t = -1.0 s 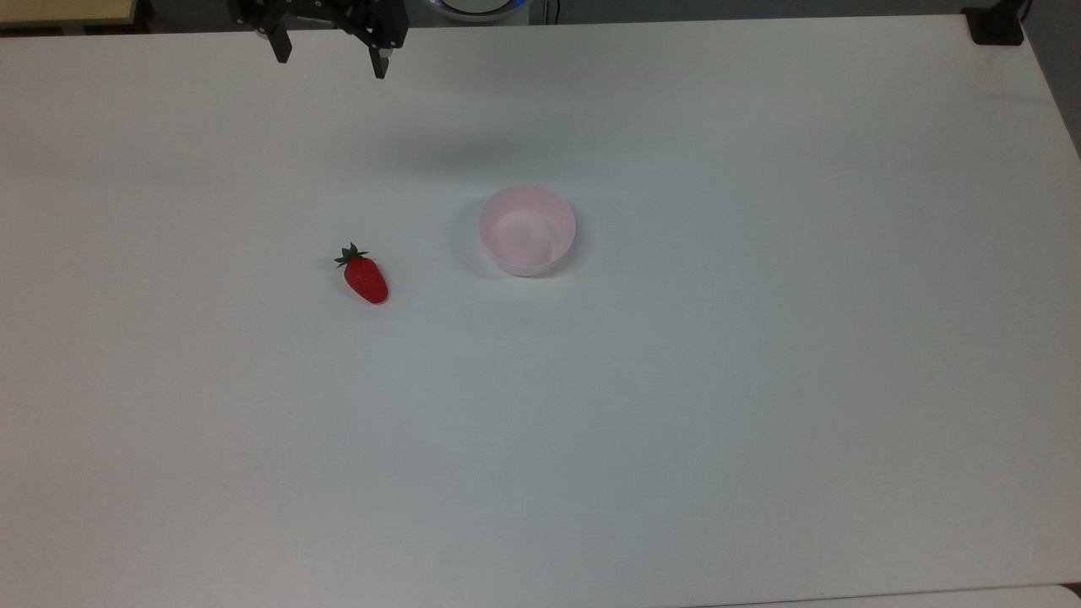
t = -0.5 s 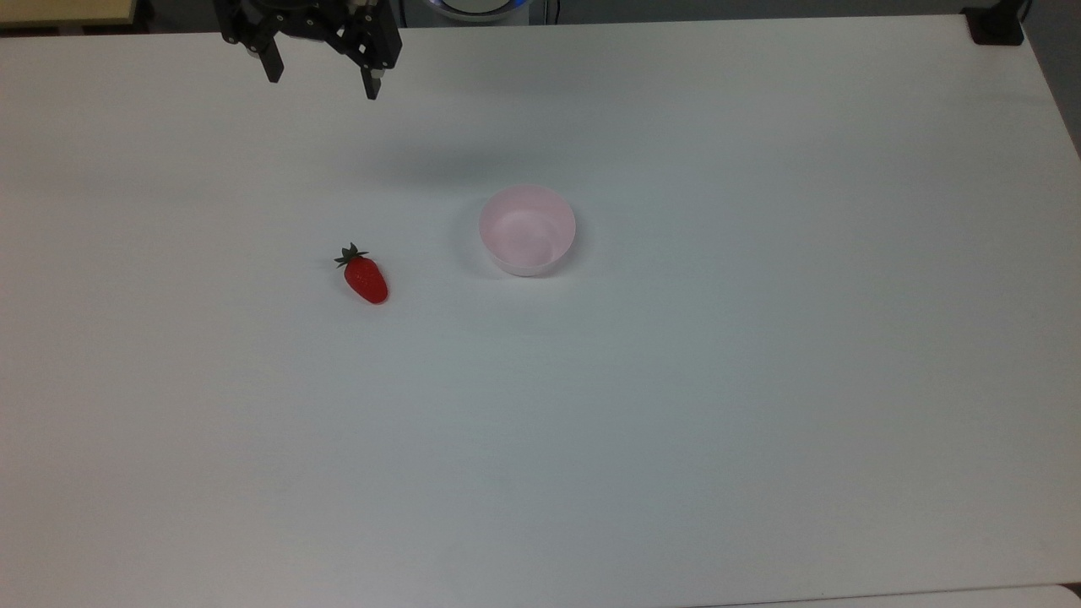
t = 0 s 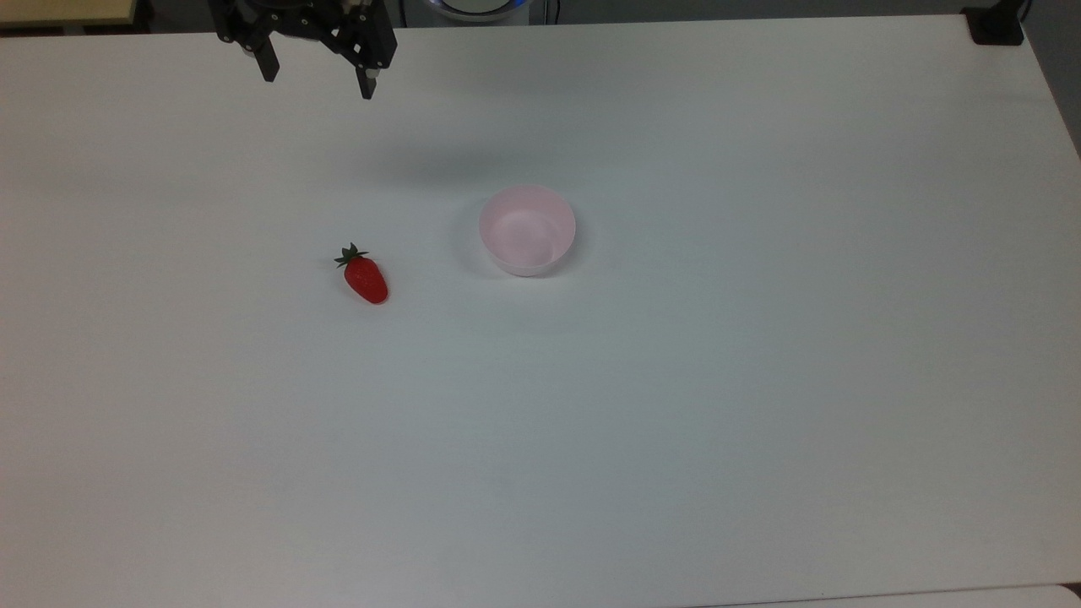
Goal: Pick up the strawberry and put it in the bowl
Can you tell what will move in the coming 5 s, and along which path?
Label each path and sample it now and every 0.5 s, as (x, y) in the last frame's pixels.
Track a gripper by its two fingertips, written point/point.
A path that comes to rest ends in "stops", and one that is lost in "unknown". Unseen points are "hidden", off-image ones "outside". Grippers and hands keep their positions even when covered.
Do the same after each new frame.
gripper: (278, 75)/(365, 90) (284, 86)/(370, 101) (291, 105)/(379, 113) (294, 185)/(379, 188) (305, 254)/(385, 251) (323, 281)/(394, 273) (341, 286)/(388, 280) stops

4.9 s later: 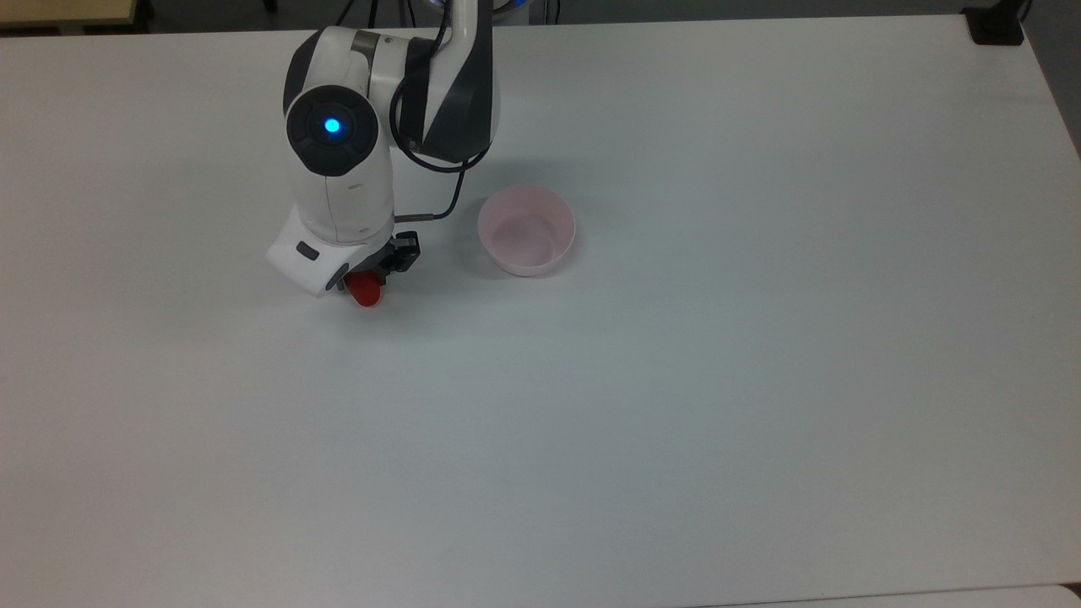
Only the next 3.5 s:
red strawberry: (360, 277) (358, 277) (358, 279) (382, 263) (502, 224) (512, 232) stops
gripper: (343, 286)/(381, 282) (342, 285)/(377, 280) (343, 285)/(376, 281) (361, 268)/(396, 263) (485, 228)/(519, 221) (496, 223)/(543, 212) (464, 214)/(540, 206) (364, 124)/(451, 133)

